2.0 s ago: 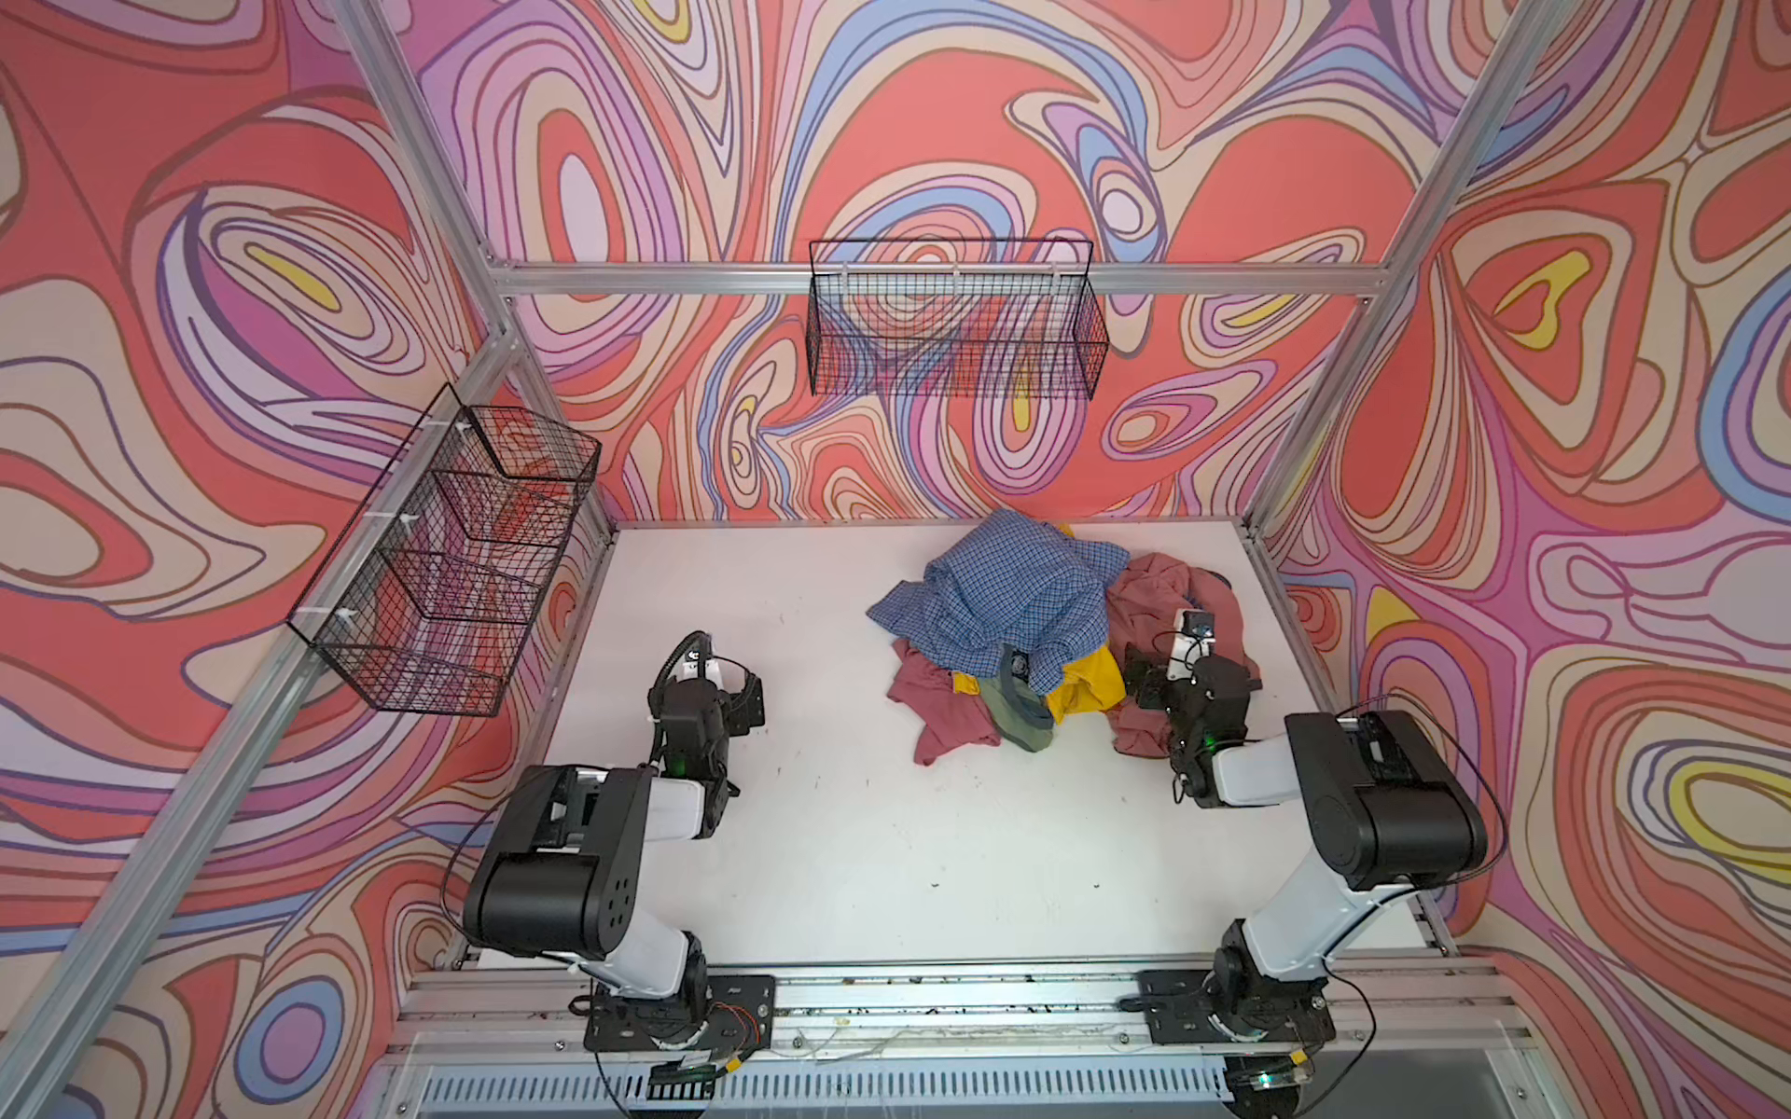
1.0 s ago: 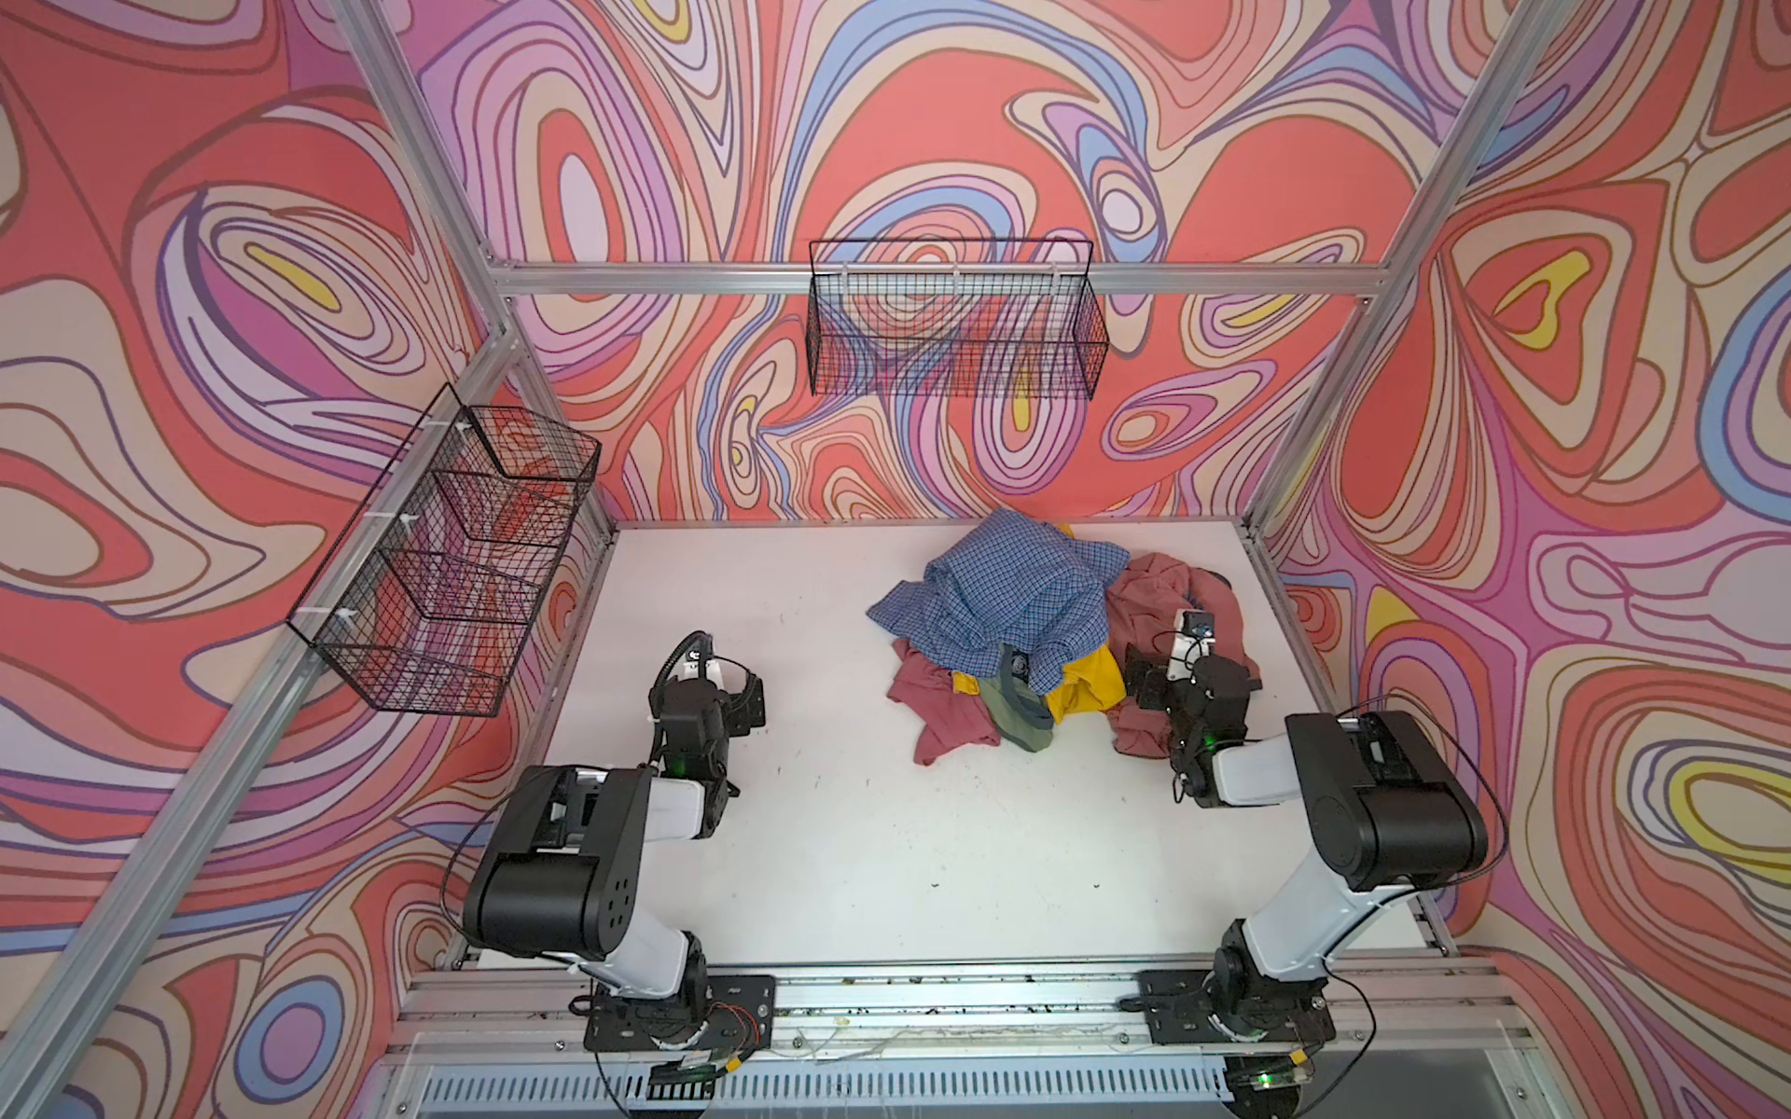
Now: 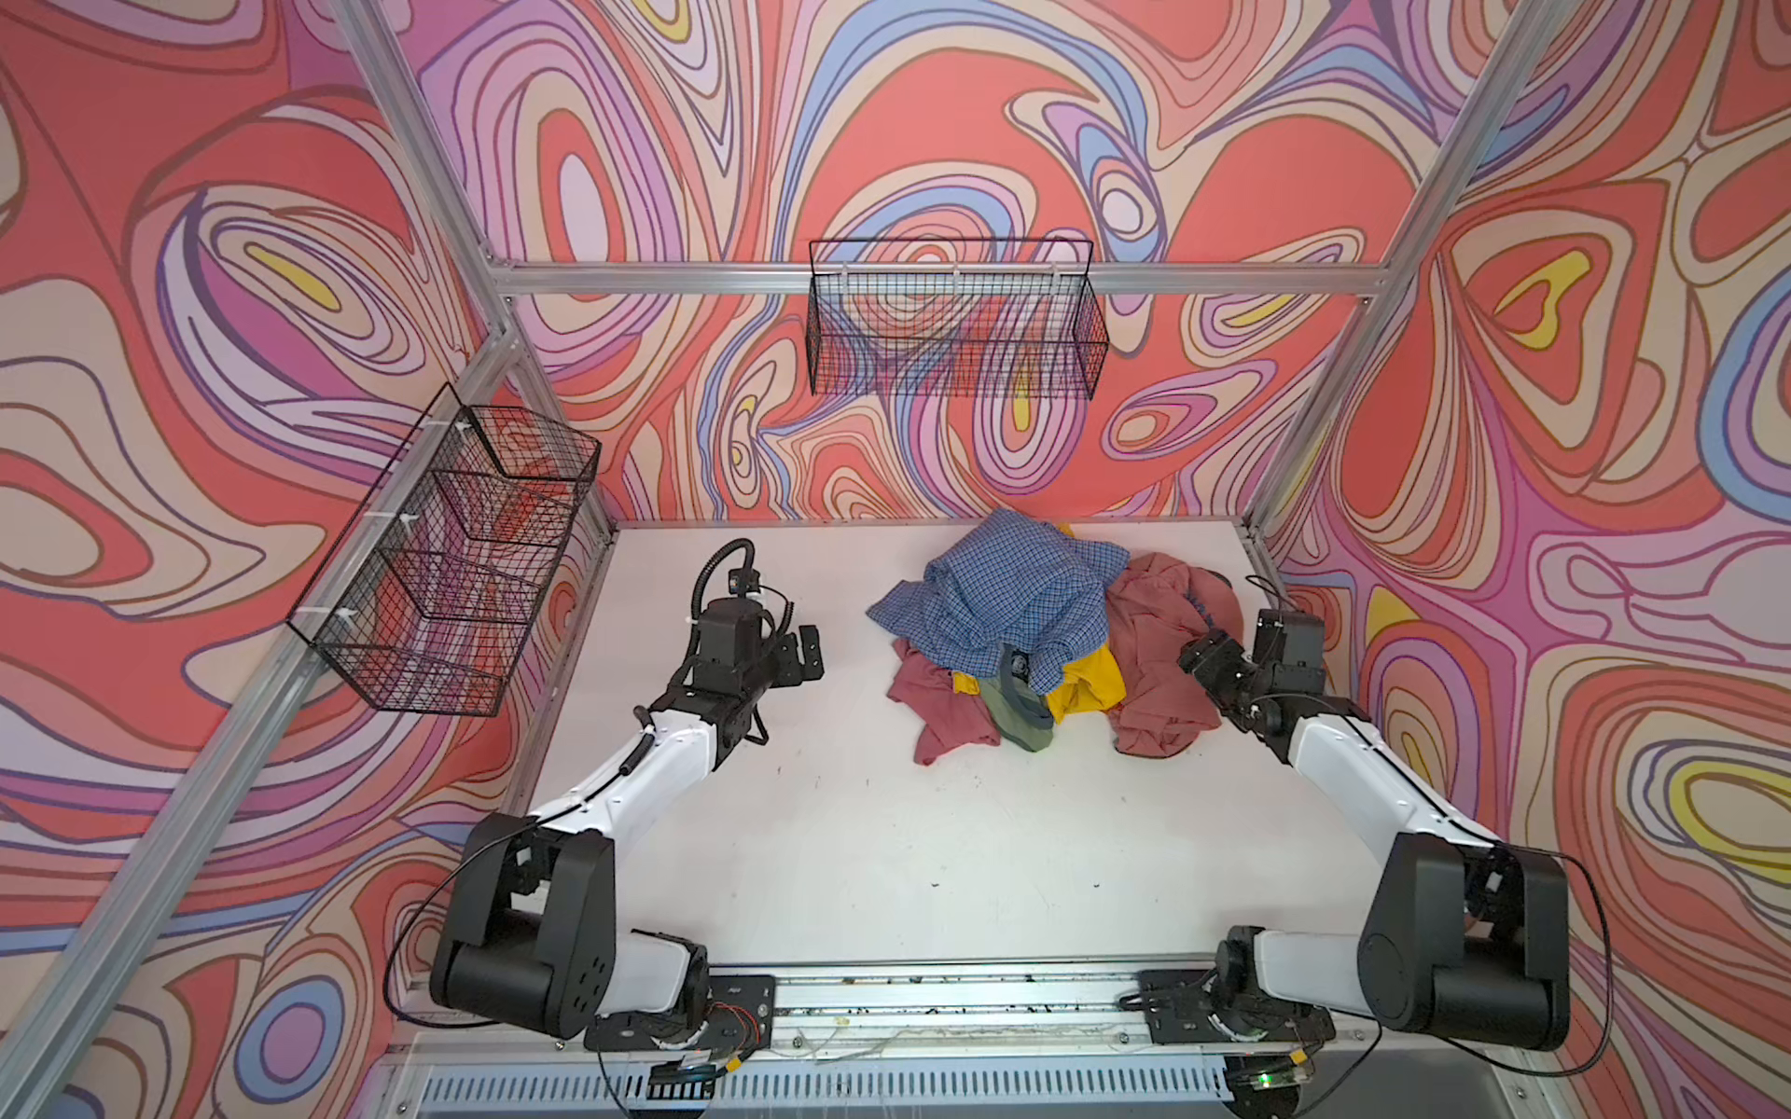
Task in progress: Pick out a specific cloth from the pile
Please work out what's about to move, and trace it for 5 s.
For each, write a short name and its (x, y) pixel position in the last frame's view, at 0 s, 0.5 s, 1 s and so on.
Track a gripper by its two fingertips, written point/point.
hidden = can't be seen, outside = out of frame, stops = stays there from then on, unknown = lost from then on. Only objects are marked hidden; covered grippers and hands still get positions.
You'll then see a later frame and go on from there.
dusty pink printed shirt: (1173, 643) (1171, 643) (1165, 642) (1164, 641) (1173, 627) (1171, 580) (1157, 535) (1132, 479) (1071, 490) (1048, 555) (1030, 606)
robot's left gripper: (751, 641)/(817, 634) (752, 652)/(816, 643) (753, 659)/(817, 648) (755, 660)/(818, 649) (760, 661)/(822, 651) (767, 666)/(829, 656) (778, 663)/(839, 654) (782, 662)/(844, 655) (798, 654)/(861, 650) (823, 641)/(885, 641) (889, 620)/(937, 622)
robot's right gripper: (1184, 648)/(1220, 686) (1174, 693)/(1203, 726) (1154, 695)/(1157, 697) (1157, 645)/(1158, 646) (1159, 560)/(1159, 560) (1169, 473)/(1169, 473) (1166, 373)/(1167, 374) (1179, 290)/(1179, 290) (979, 381)/(980, 381) (947, 551)/(948, 551) (969, 561)/(969, 561)

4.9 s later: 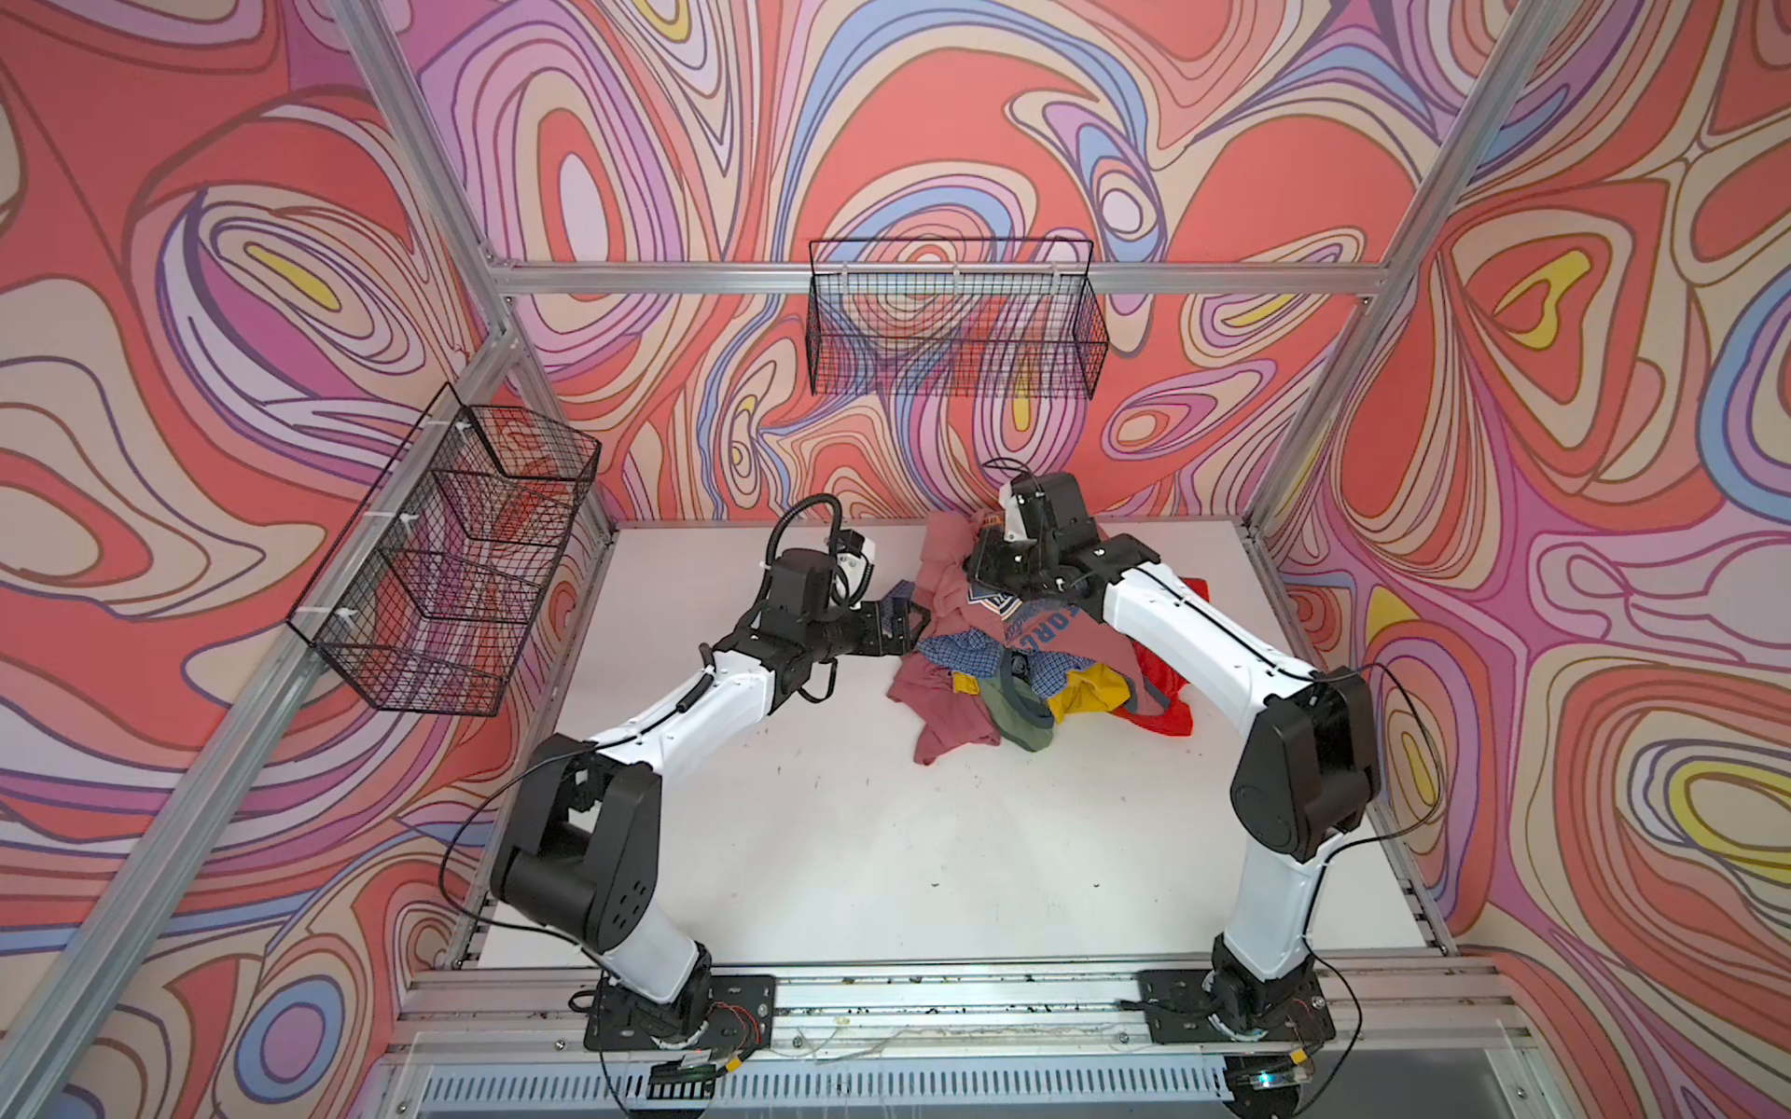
dusty pink printed shirt: (1030, 607) (1030, 603) (1030, 593) (1025, 570) (997, 518) (919, 538) (829, 579) (740, 619) (744, 635) (762, 653) (767, 677)
robot's left gripper: (877, 615)/(929, 617) (906, 594)/(953, 598) (958, 565)/(978, 569) (954, 524)/(957, 524) (927, 435)/(930, 435) (874, 372)/(877, 372) (828, 362)/(832, 362) (713, 420)/(716, 420) (726, 490)/(730, 491) (770, 597)/(773, 597) (721, 645)/(723, 644)
robot's right gripper: (966, 565)/(967, 565) (965, 559)/(965, 559) (980, 549)/(980, 549) (1013, 529)/(1044, 546) (1031, 520)/(1086, 541) (1047, 515)/(1107, 537) (1045, 519)/(1102, 540) (1035, 528)/(1087, 546) (1030, 532)/(1079, 550) stops

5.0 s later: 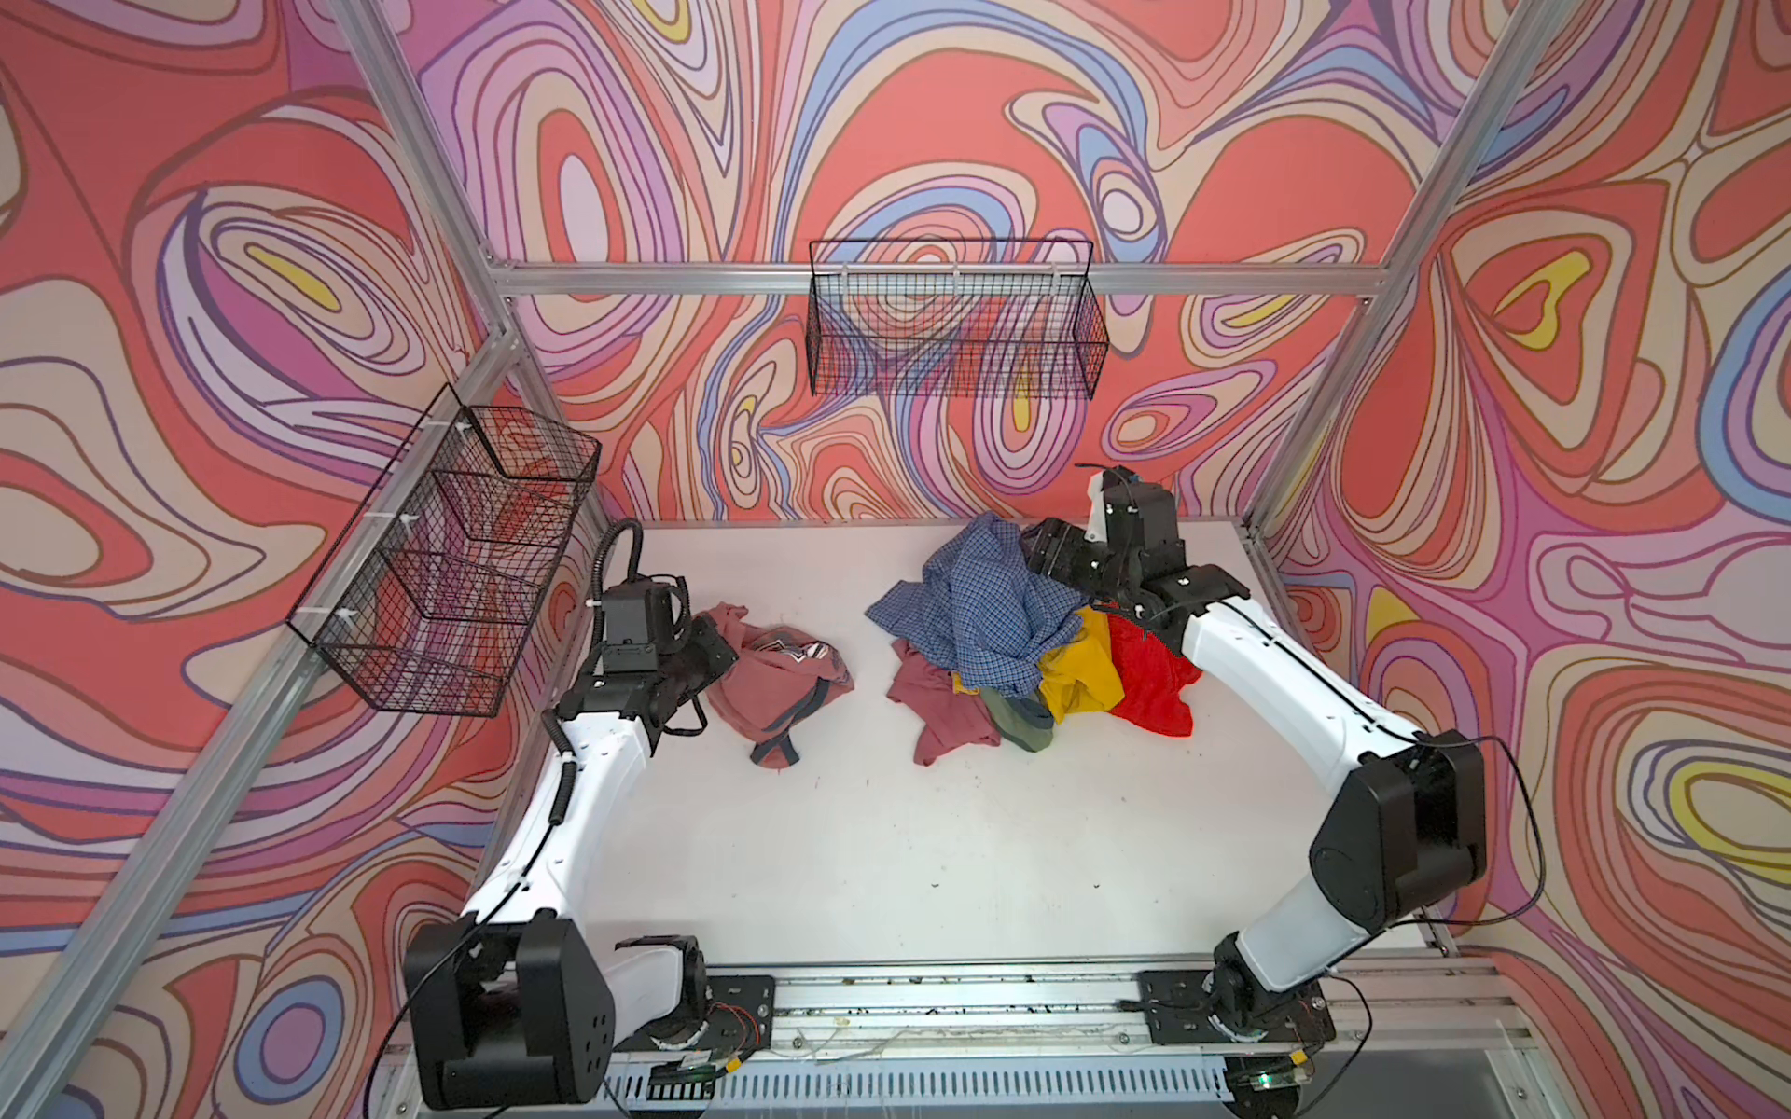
dusty pink printed shirt: (767, 677) (767, 683) (767, 683) (767, 685) (764, 685) (769, 681) (767, 666) (726, 625) (715, 617) stops
robot's left gripper: (721, 645)/(723, 644) (718, 663)/(721, 661) (675, 714)/(728, 680) (640, 700)/(710, 666) (755, 672)/(823, 686) (785, 679)/(834, 691) (789, 665)/(798, 666) (740, 620)/(746, 620) (746, 614)/(752, 615) (731, 627)/(777, 627) (713, 620)/(779, 612)
robot's right gripper: (1022, 538)/(1067, 557) (1022, 538)/(1067, 557) (1020, 540)/(1064, 559) (1018, 530)/(1063, 547) (1016, 533)/(1062, 548) (1020, 543)/(1067, 556) (1027, 540)/(1076, 553) (1030, 539)/(1080, 552) (1040, 538)/(1092, 551) (1080, 540)/(1139, 549) (1143, 573)/(1207, 586)

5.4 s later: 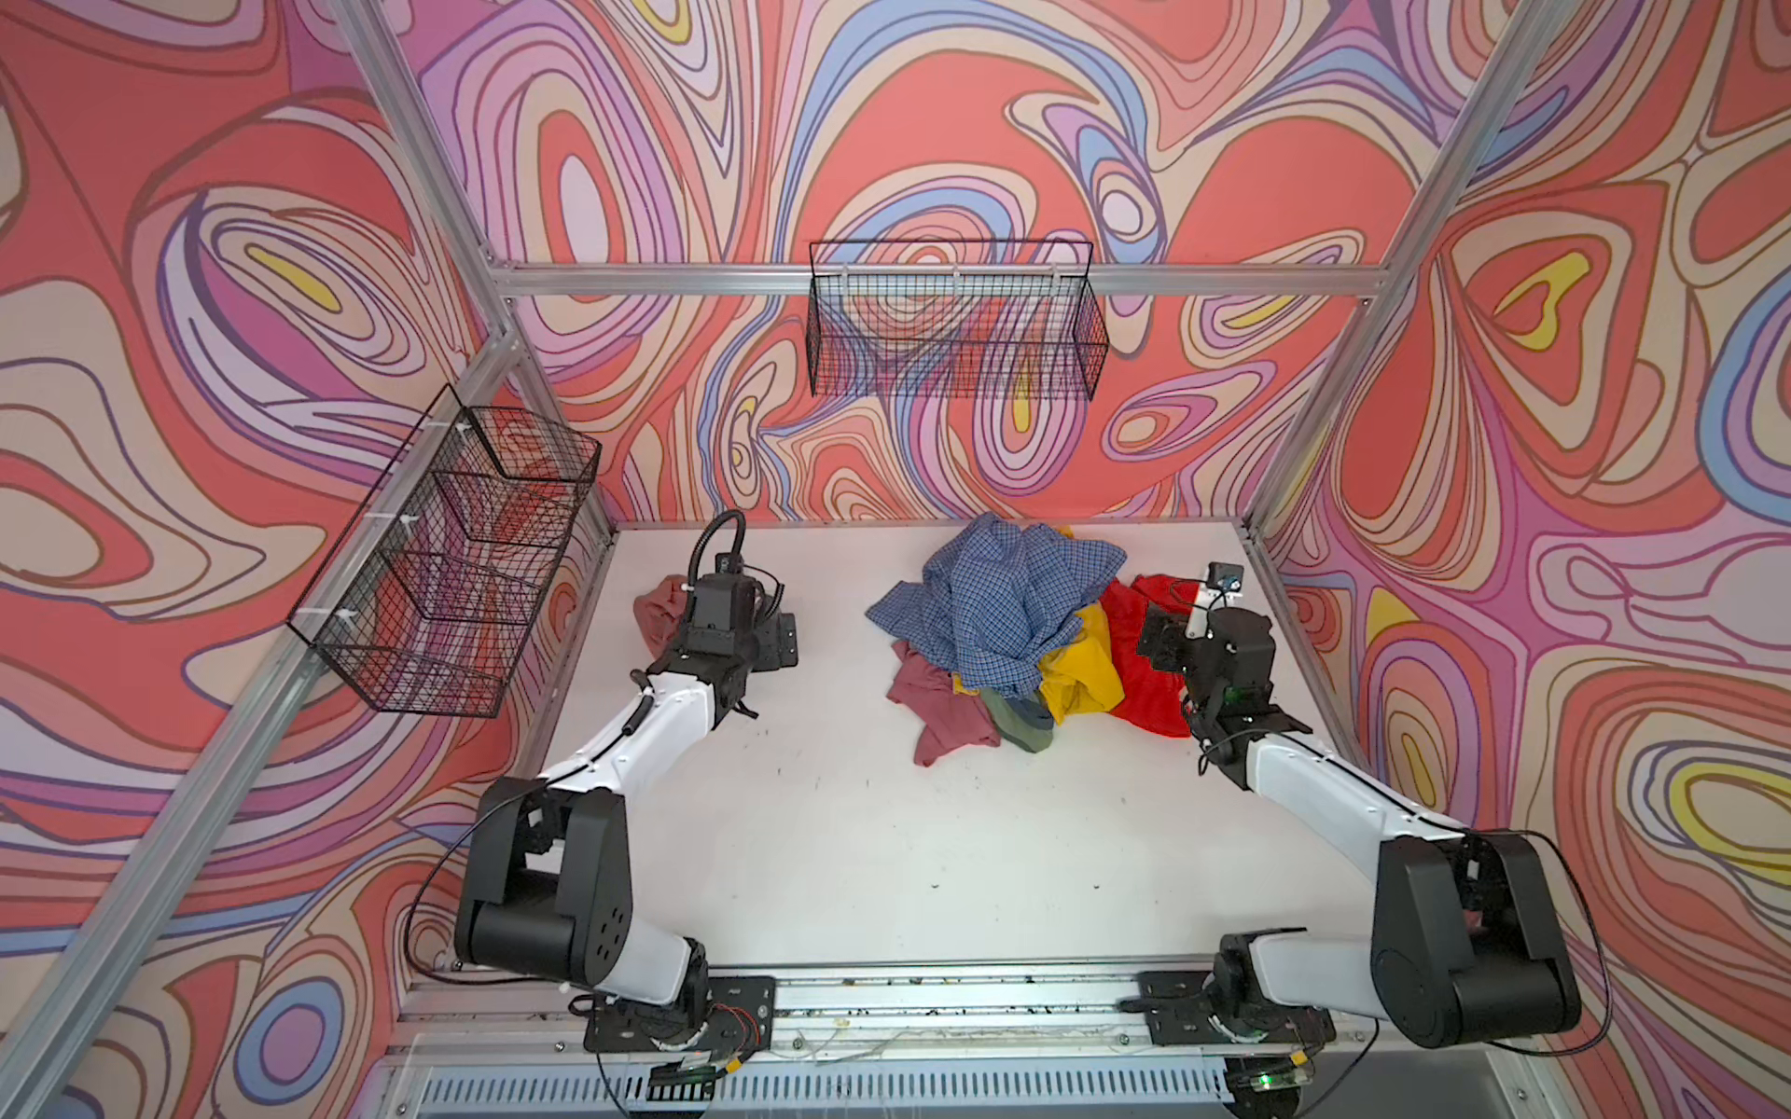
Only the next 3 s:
robot's left gripper: (714, 633)/(782, 627) (677, 660)/(750, 651) (657, 703)/(729, 690) (670, 693)/(740, 684) stops
robot's right gripper: (1148, 605)/(1213, 614) (1143, 635)/(1201, 641) (1144, 650)/(1199, 657) stops

